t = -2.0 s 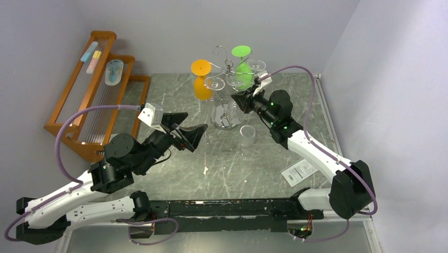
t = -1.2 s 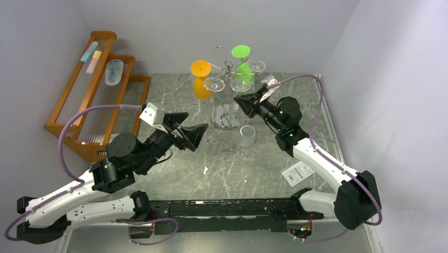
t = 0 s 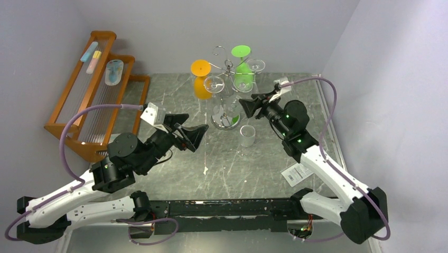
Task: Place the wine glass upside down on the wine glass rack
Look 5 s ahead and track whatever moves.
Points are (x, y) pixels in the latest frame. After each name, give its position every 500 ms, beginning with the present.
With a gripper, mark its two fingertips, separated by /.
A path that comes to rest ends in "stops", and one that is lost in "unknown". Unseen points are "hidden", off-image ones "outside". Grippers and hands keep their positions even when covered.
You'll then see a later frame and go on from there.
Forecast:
clear wine glass: (247, 137) (247, 137) (247, 137) (247, 137) (246, 138) (242, 140) (227, 144) (217, 148) (215, 148) (213, 149) (211, 150)
robot's left gripper: (189, 114)/(207, 124) (188, 119)/(206, 128) (185, 123)/(204, 128) (184, 124)/(204, 128) (184, 126)/(203, 129) (185, 145)/(200, 136) (189, 155)/(195, 141) (185, 149)/(187, 142) (184, 148)/(185, 140) (182, 144)/(182, 140) (183, 142)/(183, 138)
robot's right gripper: (240, 99)/(251, 94) (247, 119)/(258, 117) (240, 128)/(247, 127) (238, 134)/(244, 133) (241, 134)/(241, 134) (236, 139)/(236, 139) (221, 140)/(221, 140) (212, 147)/(212, 147) (208, 149)/(208, 149) (208, 152)/(208, 151) (208, 153)/(208, 153)

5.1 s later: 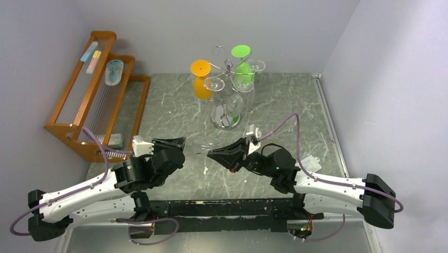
clear wine glass: (211, 150) (208, 150) (204, 152) (194, 152) (197, 154) (205, 154) (206, 153) (204, 152) (209, 146) stops
robot's left gripper: (183, 142)/(183, 137) (183, 140)/(183, 135) (181, 134)/(181, 133) (174, 130)/(174, 129) (204, 129)/(204, 129) (217, 134)/(217, 135) (217, 138)/(218, 139) (213, 142)/(214, 144) (196, 141)/(209, 153) (201, 145)/(214, 145) (204, 145)/(208, 145)
robot's right gripper: (208, 153)/(208, 153) (206, 155)/(206, 155) (205, 160)/(206, 157) (218, 161)/(223, 149) (208, 155)/(215, 144) (219, 137)/(223, 134) (216, 137)/(218, 140) (210, 143)/(210, 143) (210, 141)/(210, 142) (215, 144)/(215, 144) (215, 144)/(215, 144)

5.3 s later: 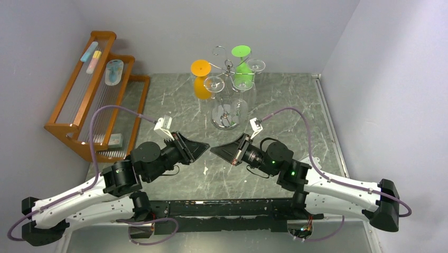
clear wine glass: (208, 148) (199, 141) (181, 111) (180, 68) (195, 53) (206, 55) (213, 58) (219, 60) (221, 57) stops
robot's left gripper: (207, 144)/(208, 144) (202, 139)/(202, 139) (181, 102)/(182, 101) (173, 48)/(174, 48) (198, 43)/(198, 42) (207, 42)/(207, 42) (211, 47)/(211, 46) (221, 52)/(222, 51) (222, 44)/(222, 44) stops
robot's right gripper: (211, 148)/(212, 148) (213, 145)/(219, 145) (221, 140)/(227, 139) (226, 140)/(231, 136) (228, 142)/(232, 137) (231, 141)/(235, 136) (235, 138)/(239, 135) stops

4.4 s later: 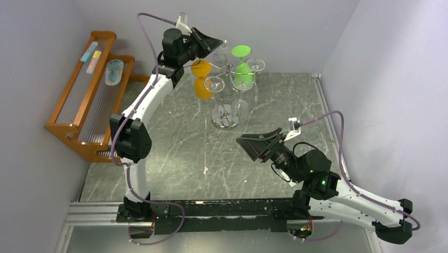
robot's left gripper: (223, 43)/(223, 43) (221, 41)/(221, 41) (217, 40)/(217, 40) (216, 44)/(216, 44) (211, 48)/(214, 47) (200, 45)/(211, 40) (158, 50)/(177, 45) (139, 99)/(162, 101) (126, 119)/(150, 122) stops
robot's right gripper: (238, 138)/(242, 134) (237, 138)/(241, 134) (237, 137)/(241, 134) (236, 138)/(240, 134) (235, 138)/(239, 134) (233, 138)/(238, 136) (251, 132)/(266, 134) (283, 122)/(302, 127) (287, 121)/(308, 124) stops

